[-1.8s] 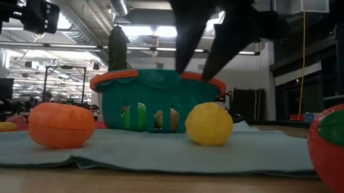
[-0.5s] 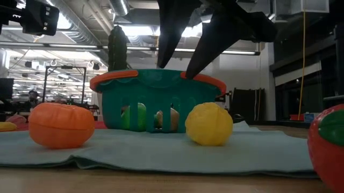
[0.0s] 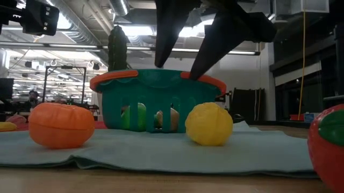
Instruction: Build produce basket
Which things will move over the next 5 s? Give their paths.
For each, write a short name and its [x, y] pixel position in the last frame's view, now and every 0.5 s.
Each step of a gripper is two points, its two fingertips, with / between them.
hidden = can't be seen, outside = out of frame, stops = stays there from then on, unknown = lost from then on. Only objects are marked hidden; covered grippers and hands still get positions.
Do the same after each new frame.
yellow toy lemon: [209, 124] [209, 124] [209, 124] [209, 124] [194, 124] [191, 124] [191, 124] [191, 124] [193, 124] [191, 113] [182, 65]
robot's left gripper: [38, 29]/outside [38, 29]/outside [39, 29]/outside [38, 29]/outside [38, 30]/outside [37, 35]/outside [37, 36]/outside stops
robot's right gripper: [158, 74]/[189, 86] [147, 70]/[197, 90] [156, 79]/[204, 95] [166, 87]/[213, 100] [167, 119]/[215, 123] [157, 116]/[209, 125] [160, 135]/[211, 138] [161, 138]/[211, 141] [171, 138]/[201, 139] [172, 136]/[201, 137] [174, 65]/[198, 69]

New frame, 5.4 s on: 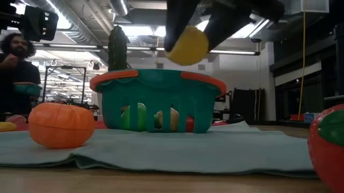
yellow toy lemon: [188, 46] [154, 38] [153, 41] [164, 48] [169, 69] hidden hidden hidden hidden hidden hidden
tan toy onion: [168, 120] [168, 120] [168, 120] [168, 120] [168, 120] [168, 120] [168, 120] [168, 120] [168, 120] [174, 119] [177, 119]
robot's left gripper: [36, 39]/outside [36, 39]/outside [36, 39]/outside [36, 39]/outside [36, 39]/outside [36, 39]/outside [36, 39]/outside [36, 39]/outside [36, 39]/outside [36, 39]/outside [53, 40]/[14, 32]
robot's right gripper: [168, 57]/[193, 63] [136, 38]/[163, 52] [137, 39]/[161, 48] [151, 53]/[170, 55] [156, 81]/[170, 78] [158, 89]/[172, 87] [157, 90]/[173, 87] [157, 90]/[173, 88] [156, 91]/[172, 89] [151, 93]/[176, 91] [148, 52]/[172, 53]

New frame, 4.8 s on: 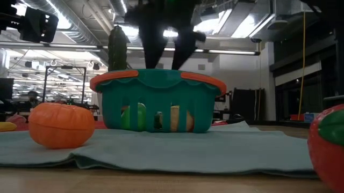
robot's left gripper: [37, 40]/outside [53, 38]/[12, 28] [54, 38]/[13, 29] [54, 38]/[13, 29] [54, 39]/[13, 28] [56, 33]/[15, 20] [55, 33]/[15, 19] [56, 33]/[15, 20] stops
robot's right gripper: [149, 76]/[173, 74] [153, 40]/[182, 40] [165, 14]/[202, 26] [171, 20]/[201, 27] [161, 14]/[193, 33] [200, 20]/[245, 50] outside [294, 5]/outside outside [281, 17]/outside [255, 106]/outside

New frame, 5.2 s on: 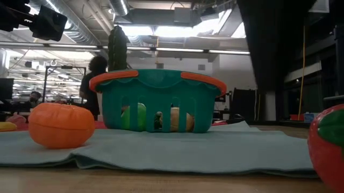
red toy strawberry: [340, 148] [340, 148] [340, 148] [340, 148] [342, 150] [315, 111] [245, 11] hidden hidden [169, 35] [152, 54]
robot's left gripper: [55, 35]/[14, 23] [55, 34]/[14, 24] [55, 35]/[14, 24] [53, 41]/[12, 32] stops
robot's right gripper: [266, 117]/outside [254, 176]/outside [270, 182]/outside [282, 184]/outside [313, 189]/outside [296, 184]/outside [217, 30]/[251, 43] outside outside [162, 43]/[179, 43] [139, 57]/[152, 58]

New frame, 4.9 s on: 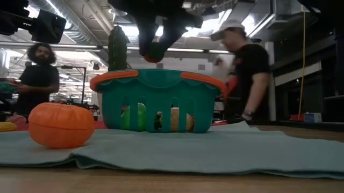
red toy strawberry: [154, 52] [145, 61] [148, 97] [152, 111] [154, 114] stops
robot's left gripper: [53, 41]/[13, 32] [52, 45]/[11, 37] [52, 45]/[11, 37] [52, 45]/[11, 37] [52, 46]/[12, 37] [52, 45]/[12, 36] [56, 44]/[17, 37] [72, 44]/[43, 37] [72, 44]/[43, 36] [75, 68]/[58, 62] [64, 79]/[50, 81]
robot's right gripper: [144, 57]/[158, 57] [136, 64]/[148, 66] [134, 71]/[150, 74] [138, 68]/[151, 69] [156, 51]/[164, 50] [177, 31]/[178, 31] [208, 31]/[208, 31] [216, 18]/[216, 18] [215, 21]/[216, 21] [215, 23]/[216, 23] [217, 37]/[218, 37]

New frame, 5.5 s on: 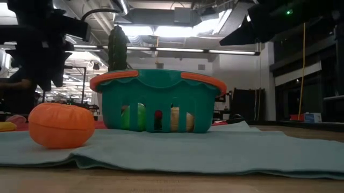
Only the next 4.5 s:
robot's left gripper: [60, 87]/[48, 91] [59, 87]/[49, 91] [51, 86]/[36, 91] [33, 89]/[12, 96] [25, 100]/[2, 112] [24, 112]/outside [22, 117]/outside [19, 120]/outside [18, 125]/[5, 132] [22, 128]/[19, 130]

